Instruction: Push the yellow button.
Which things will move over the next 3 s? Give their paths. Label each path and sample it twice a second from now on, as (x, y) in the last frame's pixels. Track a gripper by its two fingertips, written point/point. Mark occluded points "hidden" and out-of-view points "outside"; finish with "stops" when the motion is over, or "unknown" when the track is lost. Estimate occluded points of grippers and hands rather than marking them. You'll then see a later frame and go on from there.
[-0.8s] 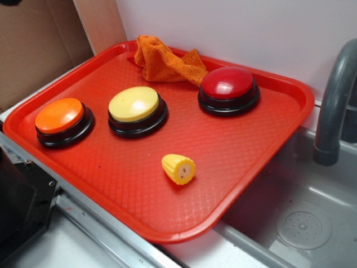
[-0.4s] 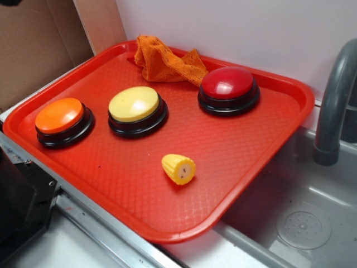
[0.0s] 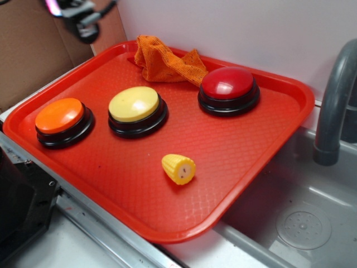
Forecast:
robot's right gripper: (65, 21)/(89, 40) (119, 59)/(140, 80) (127, 88)/(151, 105) (127, 90)/(151, 108) (104, 65)/(130, 83) (90, 57)/(117, 73) (77, 45)/(105, 59)

